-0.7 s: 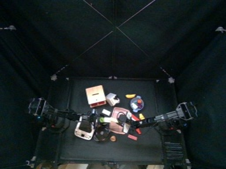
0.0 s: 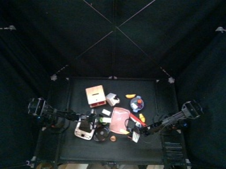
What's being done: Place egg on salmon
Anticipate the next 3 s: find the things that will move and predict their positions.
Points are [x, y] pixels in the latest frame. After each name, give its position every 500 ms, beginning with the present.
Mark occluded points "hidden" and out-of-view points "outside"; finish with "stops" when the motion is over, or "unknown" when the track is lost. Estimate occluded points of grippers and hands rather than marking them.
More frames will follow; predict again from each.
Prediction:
yellow and white toy egg piece: [125, 132] [133, 138] stops
robot's right gripper: [128, 133] [137, 139] [136, 138] [134, 137] [135, 138] stops

